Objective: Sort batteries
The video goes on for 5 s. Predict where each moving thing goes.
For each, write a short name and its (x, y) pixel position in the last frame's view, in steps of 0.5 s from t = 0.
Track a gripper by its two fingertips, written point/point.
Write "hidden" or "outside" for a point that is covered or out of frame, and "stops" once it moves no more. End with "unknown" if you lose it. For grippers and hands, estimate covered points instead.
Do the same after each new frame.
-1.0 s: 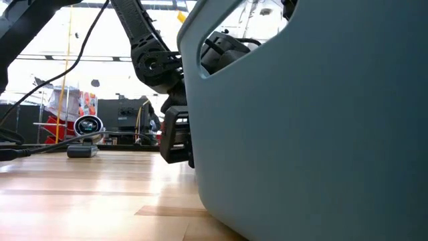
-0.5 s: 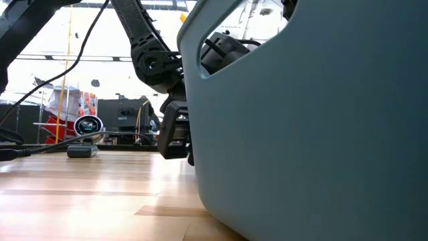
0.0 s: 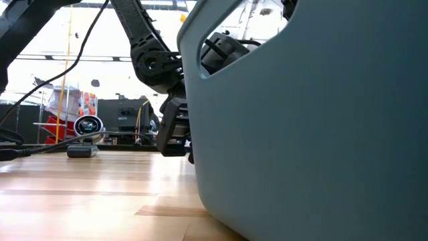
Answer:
black robot gripper: (224, 166)/(234, 163) (224, 166)/(235, 163) (226, 165)/(237, 161) (235, 151)/(246, 148) (247, 122)/(256, 119) (259, 93)/(266, 90) (271, 64)/(276, 62) (237, 51)/(240, 50) (203, 39)/(204, 39) (169, 26)/(168, 28) (142, 66)/(141, 69)

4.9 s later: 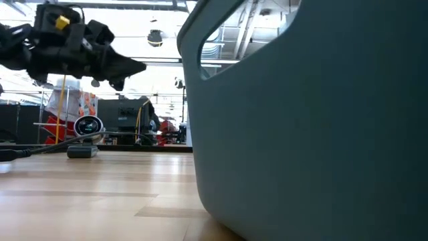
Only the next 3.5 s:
black robot gripper: (146, 66)/(145, 68) (126, 68)/(124, 71) (121, 66)/(120, 68) (119, 66)/(118, 69) stops

